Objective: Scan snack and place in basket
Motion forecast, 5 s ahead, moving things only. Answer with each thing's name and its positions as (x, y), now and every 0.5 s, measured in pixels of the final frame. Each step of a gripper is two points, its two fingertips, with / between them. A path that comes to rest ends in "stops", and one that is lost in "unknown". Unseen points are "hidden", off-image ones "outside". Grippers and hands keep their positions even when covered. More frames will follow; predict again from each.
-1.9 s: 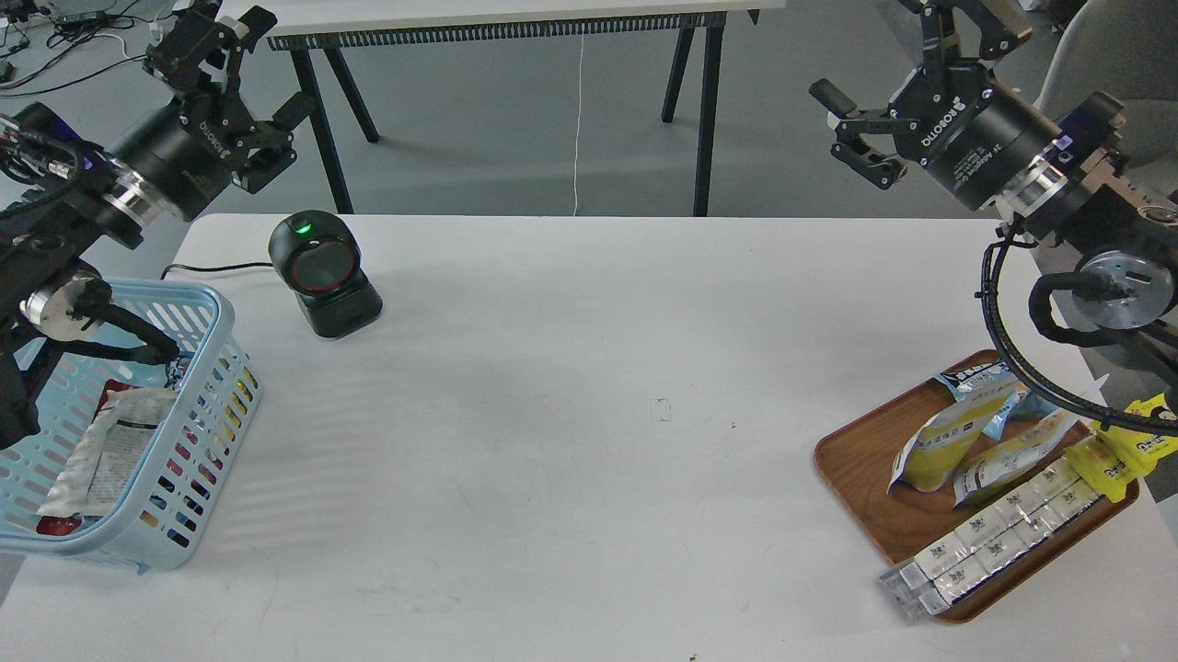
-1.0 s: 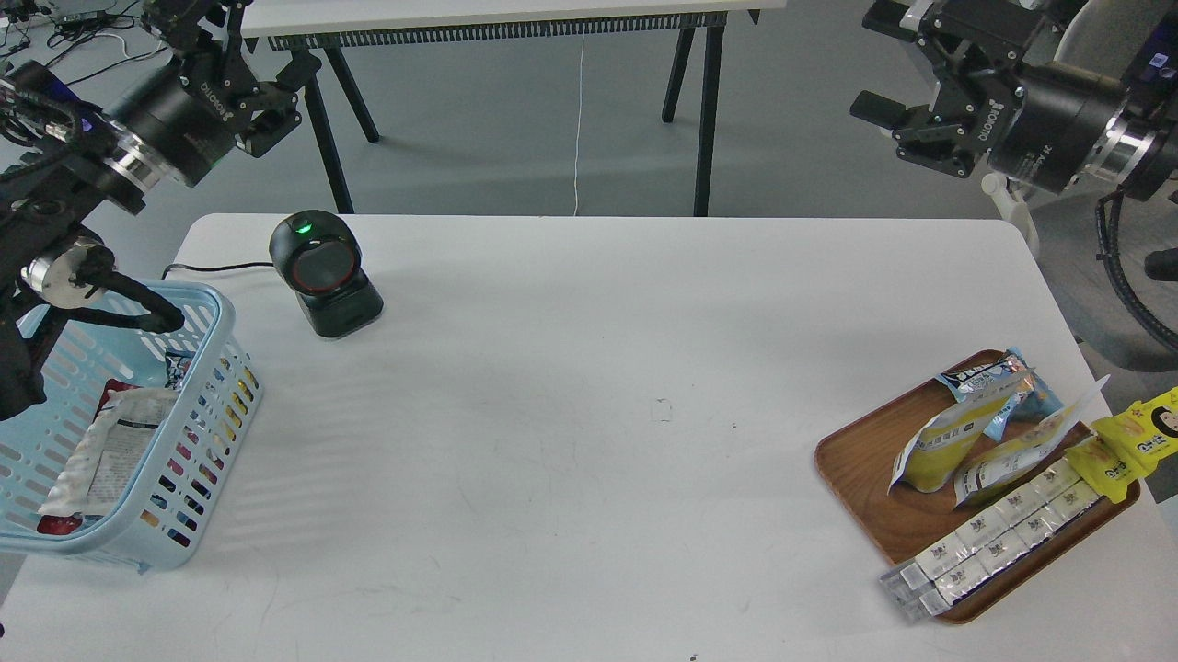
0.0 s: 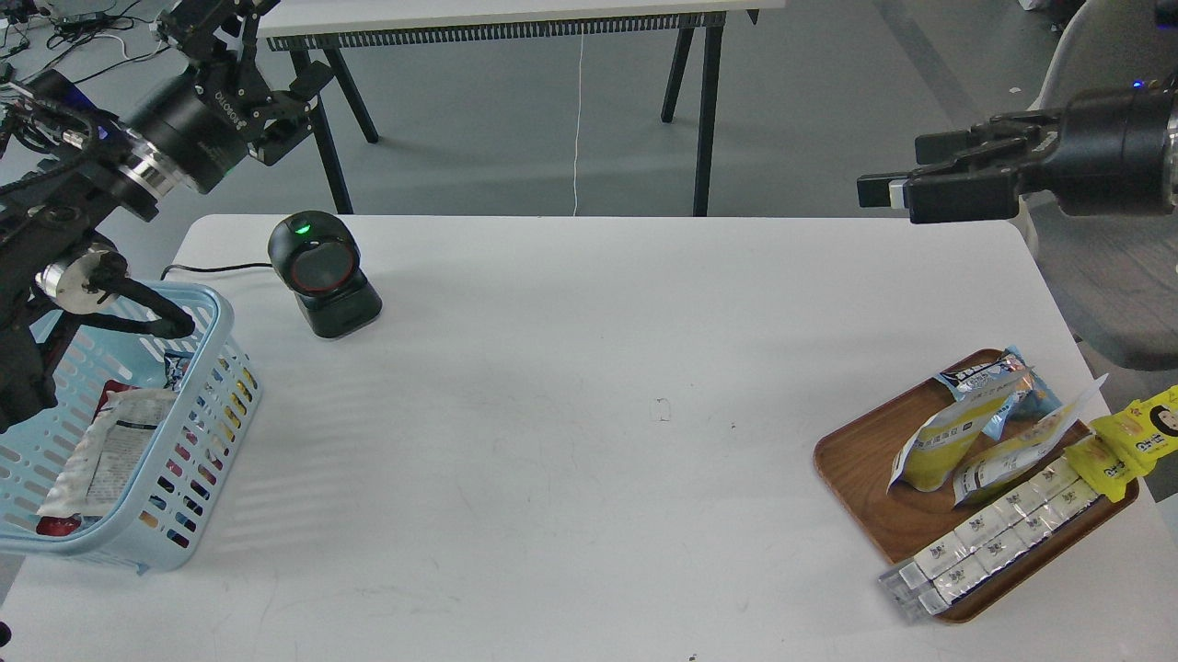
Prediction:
robot's left gripper: (300, 0)/(334, 81) (306, 8)/(338, 87) (314, 8)/(346, 88) (322, 15)/(352, 94) (333, 29)/(362, 105) (334, 27)/(363, 104) (329, 28)/(358, 105) (325, 37)/(353, 113) (322, 36)/(350, 111) stops
robot's right gripper: (864, 189)/(917, 152) (869, 226)/(920, 175) (883, 302)/(931, 227) (962, 353)/(1005, 269) (979, 394)/(1020, 312) (966, 435)/(1000, 355) (944, 425)/(976, 348) (954, 443)/(987, 368) (929, 435)/(958, 366) (930, 434)/(950, 388) (937, 421)/(944, 405)

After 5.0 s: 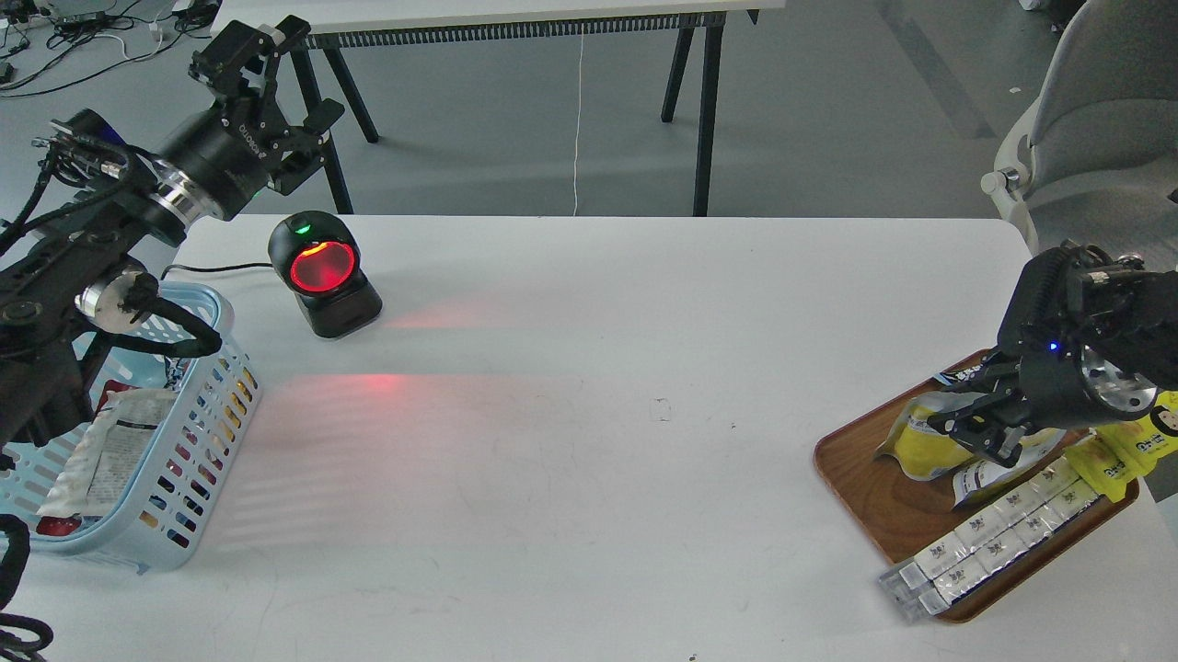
yellow and silver snack pouch: (941, 434) (941, 428) (924, 403) (858, 354) (699, 373) (583, 398) (576, 429) stops
robot's left gripper: (316, 42)/(344, 117) (317, 43)/(345, 118) (322, 46)/(349, 120) (336, 49)/(364, 123) (336, 45)/(364, 119) (323, 45)/(351, 120) (325, 47)/(353, 121) (325, 47)/(353, 121) (317, 32)/(347, 108) outside/(321, 60) outside/(379, 33)
robot's right gripper: (937, 420)/(943, 405) (941, 415)/(941, 415) (932, 388)/(932, 388) (870, 340)/(870, 340) (700, 354)/(700, 354) (582, 381)/(582, 381) (587, 412)/(588, 399) (587, 446)/(594, 362) (536, 293)/(568, 216) outside/(736, 2) outside

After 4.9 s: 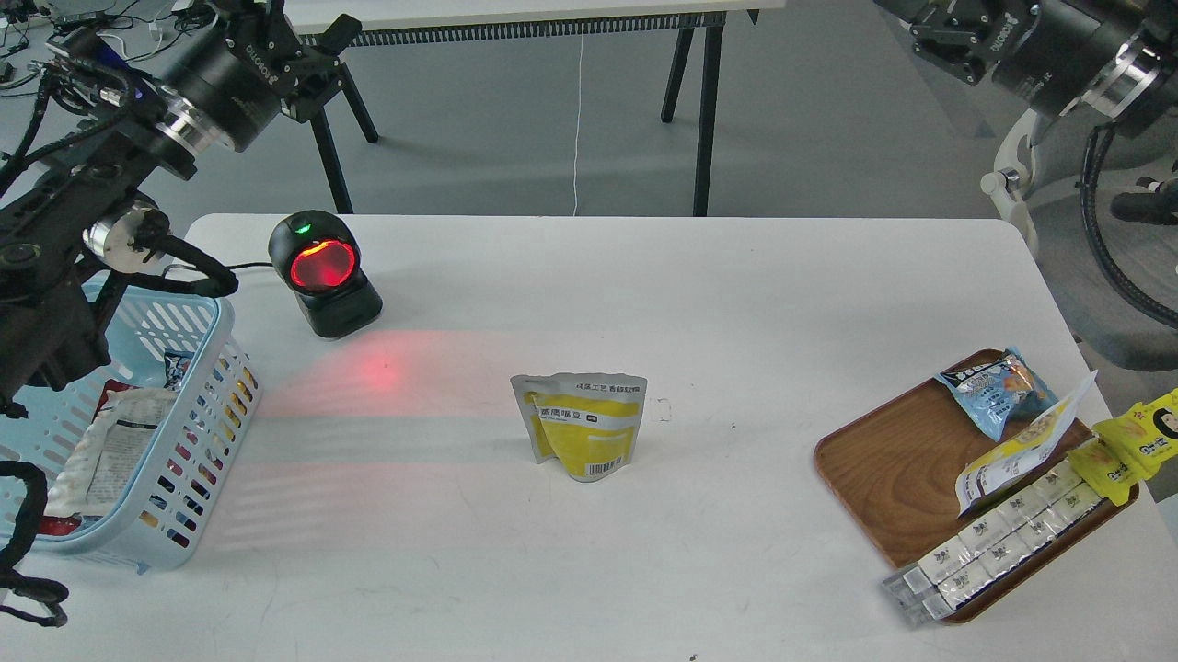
yellow and silver snack pouch: (580, 423) (580, 423) (580, 423) (580, 423) (580, 423) (580, 423) (580, 425) (581, 424) (582, 420) (567, 391) (509, 318)
robot's left gripper: outside/(364, 35) outside (763, 122)/(701, 84) (688, 372)/(651, 309) (641, 386)/(610, 322) (600, 412)/(572, 354) (589, 413)/(574, 380) (588, 404)/(581, 388) (585, 397)/(585, 397) (583, 380)/(583, 380) (503, 289)/(503, 289)
robot's right gripper: outside outside/(939, 31) outside/(1012, 2) outside/(1017, 18) outside/(1016, 26) outside/(1014, 36) outside/(1016, 42) outside/(1017, 46) outside/(1021, 46) outside/(1022, 47) outside/(1021, 58)

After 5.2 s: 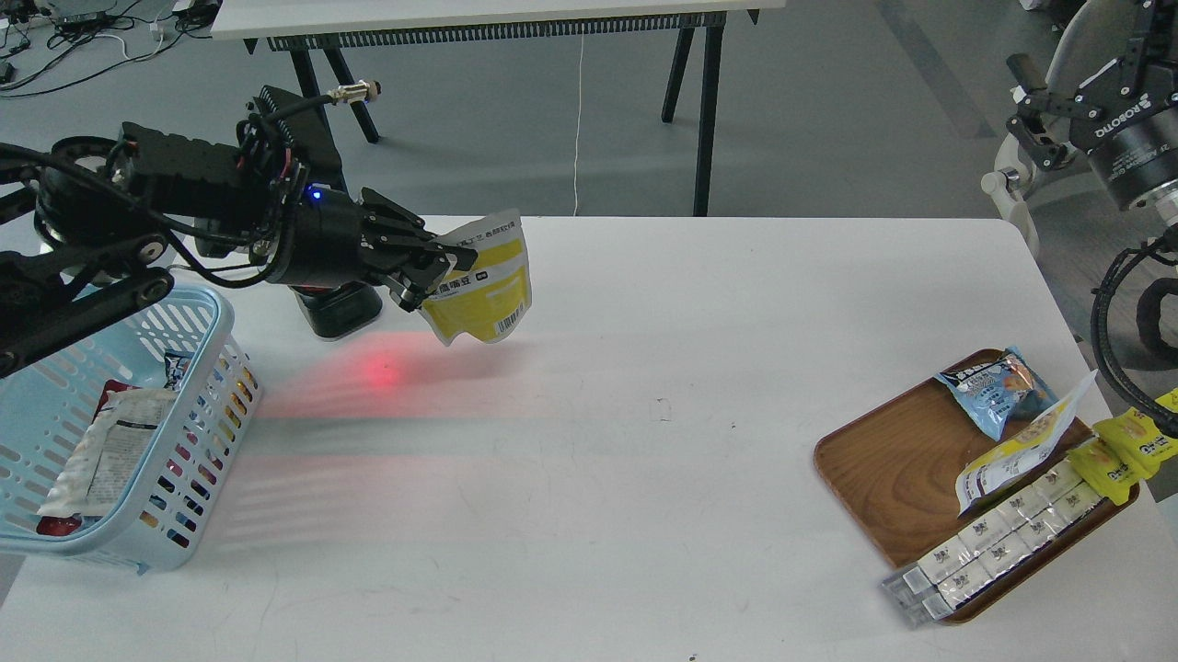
yellow and silver snack pouch: (473, 279) (444, 279) (405, 272) (348, 251) (348, 271) (355, 309) (309, 266) (183, 228) (37, 225) (32, 309) (73, 385)
robot's left gripper: (469, 260)/(469, 260) (440, 255)/(440, 255) (396, 262)/(396, 262) (340, 225)/(340, 225) (339, 248)/(339, 248) (351, 293)/(351, 293) (293, 242)/(293, 242) (152, 197)/(152, 197) (2, 197)/(2, 197) outside (61, 357)/(52, 350)

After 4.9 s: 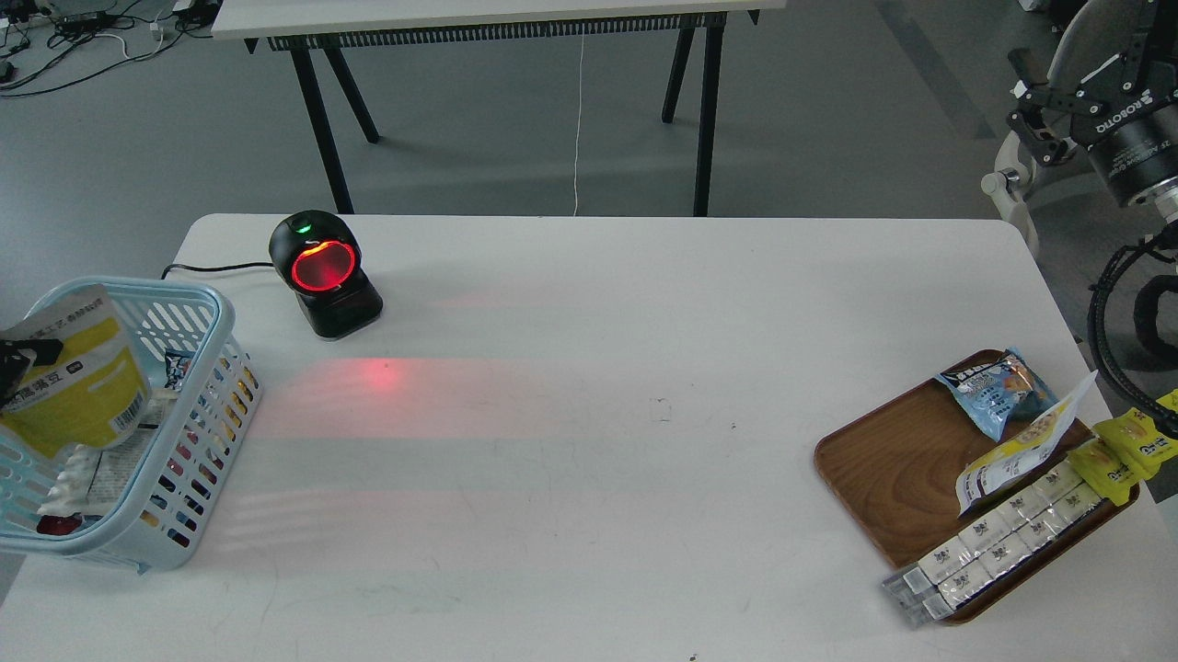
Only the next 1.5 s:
yellow and silver snack pouch: (66, 375) (103, 434) stops
robot's left gripper: (54, 353)/(47, 348) (96, 357)/(48, 323) (277, 76)/(240, 91) outside
robot's right gripper: outside/(1023, 52) outside/(1023, 52) outside/(998, 45) outside/(957, 57)

